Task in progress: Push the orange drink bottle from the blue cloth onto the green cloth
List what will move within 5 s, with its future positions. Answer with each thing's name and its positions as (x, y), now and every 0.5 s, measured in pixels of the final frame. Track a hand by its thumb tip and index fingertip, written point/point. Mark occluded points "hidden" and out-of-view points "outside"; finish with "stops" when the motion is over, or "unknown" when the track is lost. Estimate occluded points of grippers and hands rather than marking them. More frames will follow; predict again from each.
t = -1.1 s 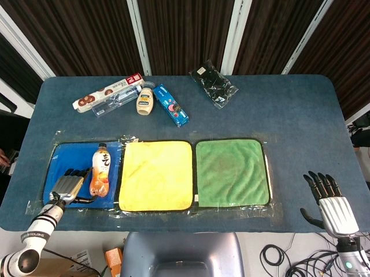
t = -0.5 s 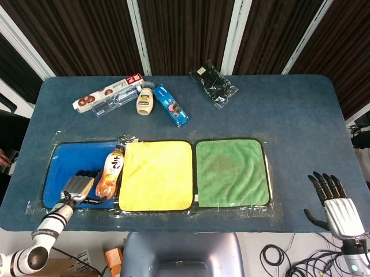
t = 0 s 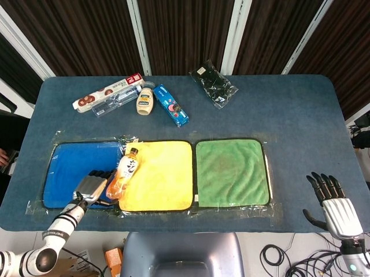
orange drink bottle: (123, 175) (134, 177) (140, 175) (140, 175) (142, 175) (150, 176) (164, 176) (173, 176) (181, 176) (188, 176) (196, 176)
left robot hand: (118, 200)/(116, 170) (128, 203)/(131, 171) (129, 198)/(139, 166) (113, 196)/(119, 168) (122, 199)/(127, 179) (134, 199)/(141, 183) (147, 198)/(156, 183) (155, 198)/(165, 183) (164, 198)/(176, 180) (172, 197)/(184, 177) (180, 195)/(192, 175)
right robot hand: (304, 209)/(307, 176) (303, 209)/(306, 176) (304, 209)/(308, 175) (304, 210)/(307, 176) (304, 210)/(307, 176) (305, 211)/(309, 176) (305, 211)/(308, 176) (306, 210)/(309, 176) (306, 210)/(310, 176) (310, 209)/(315, 175) (312, 208)/(318, 174)

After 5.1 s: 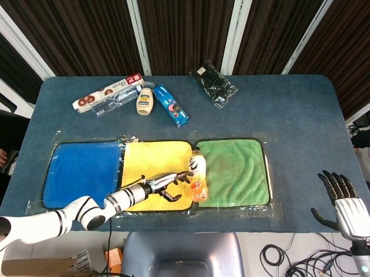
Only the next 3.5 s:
orange drink bottle: (198, 176) (207, 175) (217, 175) (224, 175) stops
left robot hand: (182, 195)/(194, 174) (189, 198)/(201, 177) (199, 201)/(211, 180) (208, 203)/(221, 183) (211, 205)/(226, 184) (205, 205)/(222, 179) (112, 185)/(122, 155) (62, 198)/(62, 167)
right robot hand: (312, 208)/(319, 174) (313, 207)/(321, 173) (316, 208)/(324, 173) (318, 208)/(326, 173) (319, 208)/(328, 173) (321, 208)/(331, 174) (310, 208)/(316, 174) (307, 208)/(312, 174)

